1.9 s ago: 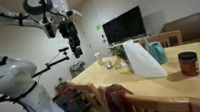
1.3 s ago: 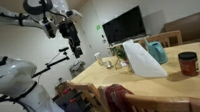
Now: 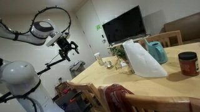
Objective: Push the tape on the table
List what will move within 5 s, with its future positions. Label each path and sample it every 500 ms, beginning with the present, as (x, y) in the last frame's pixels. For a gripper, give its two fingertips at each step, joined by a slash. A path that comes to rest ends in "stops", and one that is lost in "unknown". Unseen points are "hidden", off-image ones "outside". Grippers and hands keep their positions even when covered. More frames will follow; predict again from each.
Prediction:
gripper: (79, 54)/(71, 61) (79, 55)/(70, 62) (79, 55)/(70, 61) (77, 61)/(69, 65) (77, 65)/(73, 67) (77, 66)/(74, 68) (79, 68)/(79, 68) (84, 66)/(84, 66) (83, 67)/(83, 67) (86, 69)/(86, 69) (91, 68)/(91, 68)

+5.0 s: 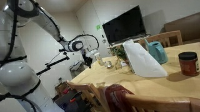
gripper: (91, 68)/(91, 68) (91, 67)/(91, 67) (94, 70)/(94, 70) (97, 71)/(97, 71) (99, 69)/(99, 69) (100, 69)/(100, 69) (100, 71)/(100, 71) (102, 69)/(102, 69) (103, 68)/(103, 68) (102, 70)/(102, 70) (103, 70)/(103, 71)

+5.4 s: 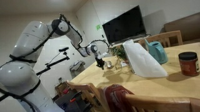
gripper: (103, 69)/(103, 69) (104, 69)/(104, 69) (104, 69)/(104, 69) (104, 69)/(104, 69) (104, 66)/(104, 66) (104, 65)/(104, 65) (102, 66)/(102, 66) (103, 66)/(103, 66) (104, 67)/(104, 67) stops

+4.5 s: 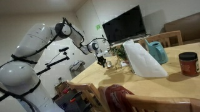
roll of clear tape: (108, 64) (108, 64) (109, 64) (110, 63) (108, 64) (108, 64) (109, 64) (111, 63) (111, 63) (111, 63) (113, 62)
gripper: (104, 67)/(104, 67) (106, 67)/(106, 67) (107, 64)/(107, 64) (106, 63)/(106, 63) (106, 64)/(106, 64) (104, 67)/(104, 67) (104, 69)/(104, 69) (107, 65)/(107, 65) (106, 64)/(106, 64) (107, 63)/(107, 63) (108, 65)/(108, 65)

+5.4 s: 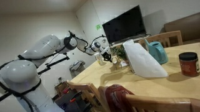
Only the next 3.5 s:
gripper: (112, 62)/(112, 62) (115, 55)/(115, 56) (112, 49)/(112, 49) (111, 46)/(111, 46) (114, 47)/(114, 48) (114, 48)/(114, 48) (114, 49)/(114, 49) (115, 50)/(115, 51)

